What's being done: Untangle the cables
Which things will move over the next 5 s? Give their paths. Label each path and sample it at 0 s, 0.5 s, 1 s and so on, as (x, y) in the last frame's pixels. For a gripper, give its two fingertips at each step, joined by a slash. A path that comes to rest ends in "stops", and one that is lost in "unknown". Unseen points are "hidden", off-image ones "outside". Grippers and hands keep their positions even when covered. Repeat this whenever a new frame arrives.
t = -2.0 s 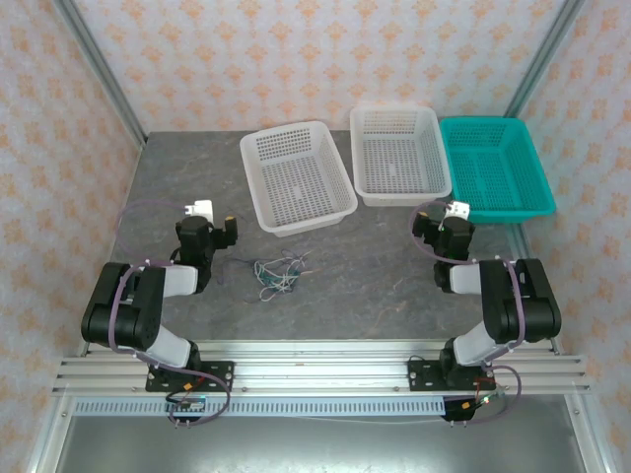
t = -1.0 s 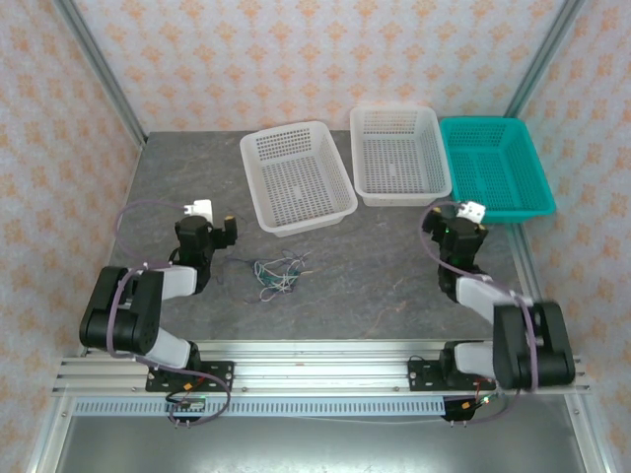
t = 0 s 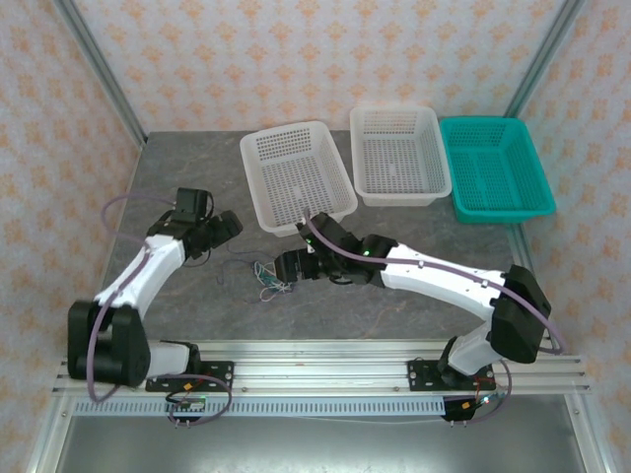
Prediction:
purple cable: (258, 258) (258, 258) (250, 246) (255, 235) (260, 223) (264, 211) (279, 223) (276, 228) (278, 254) (274, 256) (270, 258)
purple cable: (280, 268) (280, 268) (280, 268) (300, 269) (320, 270) (340, 271) (326, 264) (327, 267) (331, 272) (333, 276) (329, 279)
white cable: (277, 275) (277, 275) (277, 275) (303, 269) (329, 264) (355, 258) (339, 256) (339, 257) (337, 258) (341, 270) (339, 272)
white cable: (280, 273) (280, 273) (280, 275) (302, 268) (323, 261) (345, 254) (332, 250) (332, 251) (328, 257) (329, 266) (330, 269)
green cable: (278, 278) (278, 278) (278, 278) (302, 273) (326, 269) (350, 264) (334, 256) (333, 258) (326, 265) (327, 273) (327, 274)
robot's left gripper: (207, 243)/(234, 226) (229, 237)/(232, 235) (230, 210)/(231, 210) (220, 201)/(220, 201) (181, 155)/(181, 155) (174, 156)/(174, 156) (208, 181)/(208, 181) (188, 182)/(188, 182) (183, 240)/(183, 240) (184, 248)/(185, 248) (177, 258)/(180, 255)
robot's right gripper: (281, 267)/(311, 261) (286, 267)/(316, 262) (280, 254)/(308, 244) (254, 267)/(276, 250) (313, 264)/(327, 261) (352, 258)/(374, 261) (326, 257)/(356, 240) (329, 248)/(343, 246) (365, 251)/(366, 251) (327, 238)/(354, 239) (332, 254)/(335, 254)

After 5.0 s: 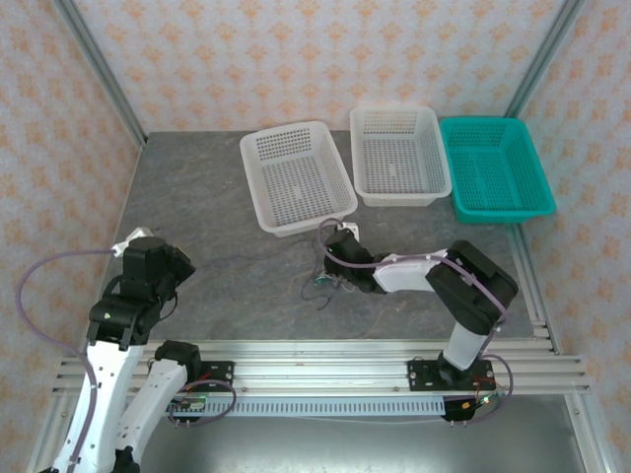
purple cable: (270, 258) (282, 260) (291, 261) (290, 263) (290, 264) (283, 269) (280, 268) (276, 282) (266, 282) (255, 285) (243, 283)
purple cable: (329, 279) (333, 267) (335, 259) (332, 262) (329, 266) (332, 246) (335, 246) (312, 276) (293, 270) (294, 270) (310, 263)
white cable: (339, 272) (339, 264) (339, 259) (339, 261) (339, 264) (341, 249) (351, 246) (321, 270) (304, 271) (306, 271) (323, 264)
white cable: (330, 269) (332, 256) (333, 247) (332, 249) (331, 250) (331, 237) (337, 236) (312, 265) (298, 266) (298, 265) (312, 256)
green cable: (327, 274) (331, 263) (334, 255) (333, 257) (331, 260) (333, 238) (338, 237) (308, 268) (294, 261) (295, 263) (308, 254)
robot's left gripper: (177, 257)/(180, 255) (198, 263)/(214, 254) (267, 251)/(287, 262) (287, 234)/(299, 238) (303, 233)/(307, 235) (289, 227)/(290, 227) (280, 227)/(281, 227) (287, 239)/(288, 239) (287, 254)/(287, 254) (277, 257)/(277, 257) (228, 244)/(228, 244)
robot's right gripper: (331, 254)/(335, 254) (345, 236)/(345, 236) (336, 237)/(337, 237) (332, 244)/(333, 244) (332, 244)/(332, 244) (341, 229)/(344, 229) (360, 235)/(364, 236) (360, 251)/(381, 252) (333, 269)/(355, 268) (291, 259)/(312, 255) (321, 242)/(321, 242)

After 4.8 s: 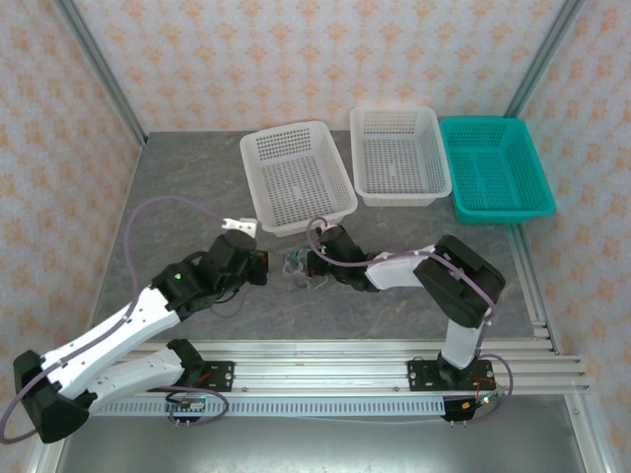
purple cable: (244, 286) (243, 278) (247, 281) (255, 292) (259, 294) (262, 294) (261, 294) (241, 290) (224, 301) (227, 310) (228, 308)
purple cable: (300, 268) (326, 256) (343, 258) (346, 272) (336, 263) (337, 262) (337, 262) (331, 261) (282, 286) (270, 293) (277, 289)
white cable: (310, 271) (343, 253) (366, 253) (369, 264) (349, 251) (357, 254) (357, 256) (360, 249) (414, 251) (399, 242) (395, 241)
white cable: (301, 264) (328, 244) (348, 241) (353, 254) (338, 247) (341, 249) (339, 251) (327, 249) (288, 278) (282, 285) (289, 282)
green cable: (299, 261) (323, 242) (341, 242) (348, 256) (337, 251) (338, 252) (336, 253) (333, 249) (284, 277) (272, 286) (279, 281)
robot's left gripper: (264, 254)/(264, 254) (232, 241)/(232, 241) (259, 264)/(259, 264) (264, 273)/(264, 273) (274, 279)/(274, 279) (287, 283)/(288, 283) (284, 281)/(285, 281) (230, 264)/(230, 264) (191, 272)/(191, 272) (250, 276)/(250, 276) (264, 264)/(264, 264)
robot's right gripper: (311, 257)/(311, 257) (347, 238)/(347, 238) (385, 253)/(386, 254) (384, 252)/(398, 260) (368, 255)/(391, 262) (363, 226)/(374, 229) (356, 241)/(359, 241) (406, 241)/(406, 241) (493, 261)/(493, 261) (419, 252)/(433, 262) (335, 247)/(357, 249)

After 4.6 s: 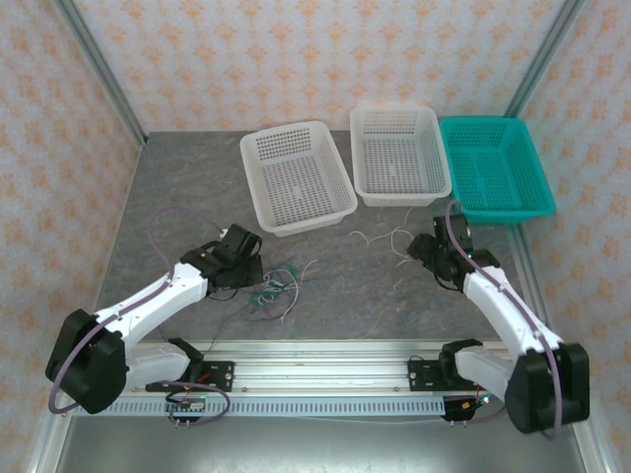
purple cable: (229, 311) (227, 307) (226, 303) (224, 297) (217, 282) (220, 280) (248, 277) (250, 273) (247, 245) (238, 201) (229, 158)
purple cable: (270, 293) (279, 288) (287, 283) (296, 276) (306, 262) (317, 251) (321, 257) (325, 256) (336, 250) (352, 244) (367, 237)
white cable: (392, 239) (396, 241) (399, 242) (403, 243) (408, 243) (414, 246) (416, 244) (425, 244) (434, 248) (445, 253) (456, 258)
white cable: (283, 285) (290, 281) (298, 277) (310, 270) (341, 251) (347, 251) (349, 273) (353, 275) (373, 278) (398, 283) (422, 288)
green cable: (272, 286) (281, 280) (290, 274) (308, 266) (357, 253) (363, 256) (355, 277) (364, 281) (384, 284) (402, 287) (421, 290)
robot's left gripper: (252, 273)/(253, 273) (264, 263)/(264, 263) (263, 262)/(263, 262) (198, 245)/(198, 245) (189, 252)/(189, 252) (209, 249)/(210, 249) (236, 231)/(237, 231) (234, 230)/(234, 230) (164, 230)/(164, 230) (189, 194)/(189, 194) (183, 70)/(183, 70)
robot's right gripper: (416, 248)/(435, 261) (313, 258)/(335, 258) (284, 269)/(302, 267) (360, 253)/(360, 253) (429, 248)/(429, 248) (420, 254)/(430, 264) (346, 233)/(375, 235) (329, 254)/(329, 254) (403, 245)/(403, 245) (406, 252)/(406, 253) (397, 249)/(397, 249)

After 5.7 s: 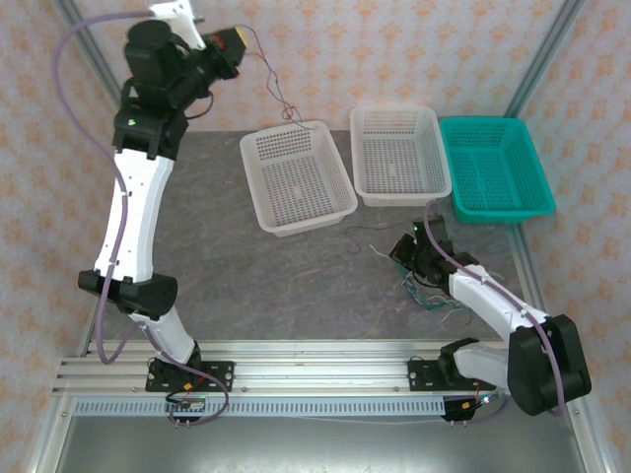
purple cable: (276, 89) (290, 191) stops
purple cable: (367, 237) (367, 237) (367, 237) (367, 237) (370, 237) (372, 237) (371, 227) (341, 225) (292, 231) (258, 250) (256, 265)
white cable: (422, 288) (423, 289) (421, 287) (421, 287) (422, 291) (422, 293) (426, 293) (430, 290) (432, 285) (421, 279) (390, 269)
green cable: (421, 290) (422, 292) (419, 289) (417, 290) (419, 295) (420, 297) (427, 300) (433, 299) (435, 292) (425, 285) (399, 278)
robot's left gripper: (239, 33)/(239, 33) (271, 139)/(285, 135) (258, 126)/(294, 129) (326, 244)/(356, 255) (341, 244)/(371, 251) (352, 243)/(367, 245) (354, 240)/(354, 240) (256, 172)/(256, 172) (138, 195)/(138, 195) (183, 212)/(183, 212) (244, 208)/(244, 208)
robot's right gripper: (397, 250)/(398, 250) (398, 252)/(399, 252) (396, 245)/(397, 246) (394, 247)/(395, 247) (399, 254)/(400, 254) (400, 254)/(400, 254) (409, 256)/(410, 256) (418, 271)/(418, 271) (432, 269)/(432, 270) (388, 232)/(411, 244) (321, 249)/(349, 234)

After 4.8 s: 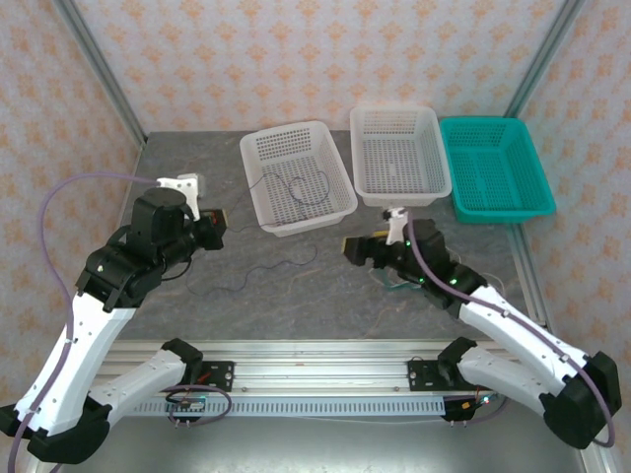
purple cable: (248, 270) (267, 259) (275, 251) (274, 252) (273, 252) (275, 214) (278, 154) (279, 169) (279, 197) stops
white cable: (402, 274) (371, 262) stops
green cable: (408, 280) (384, 274) (380, 273) stops
robot's left gripper: (221, 214)/(221, 214) (259, 207)/(259, 207) (273, 187)/(273, 187) (252, 178)/(252, 178) (247, 177)/(247, 177) (197, 212)/(232, 205) (161, 237)/(200, 225) (166, 250)/(203, 238) (201, 256)/(235, 243) (227, 239)/(250, 220) (241, 227)/(243, 226)
robot's right gripper: (347, 239)/(374, 235) (306, 260)/(333, 239) (261, 289)/(271, 267) (268, 301)/(275, 277) (255, 283)/(257, 277) (251, 195)/(251, 195) (242, 102)/(242, 102) (249, 114)/(249, 114) (262, 192)/(279, 182) (280, 174)/(306, 159) (327, 196)/(357, 181)

